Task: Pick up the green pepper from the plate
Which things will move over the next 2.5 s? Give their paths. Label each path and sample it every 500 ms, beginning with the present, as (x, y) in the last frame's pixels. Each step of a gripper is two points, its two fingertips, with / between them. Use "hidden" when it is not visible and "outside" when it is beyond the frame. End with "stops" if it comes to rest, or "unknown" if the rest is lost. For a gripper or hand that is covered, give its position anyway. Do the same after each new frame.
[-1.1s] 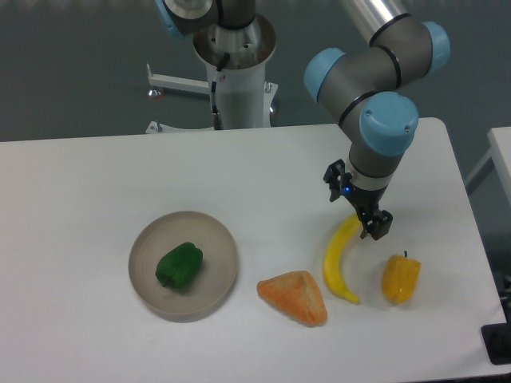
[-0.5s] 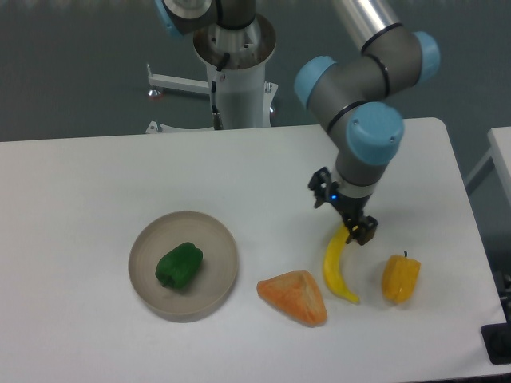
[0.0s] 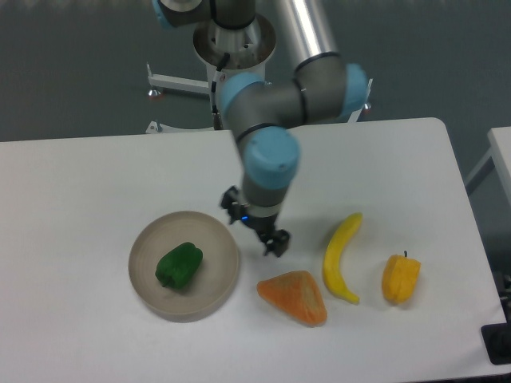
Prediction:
green pepper: (179, 266) (179, 266) (177, 265) (190, 260) (267, 238) (327, 215)
gripper: (269, 250)/(236, 222) (210, 264)/(174, 240) (192, 272)/(158, 248) (177, 263)/(177, 263) (268, 238)/(268, 238) (344, 210)/(344, 210)

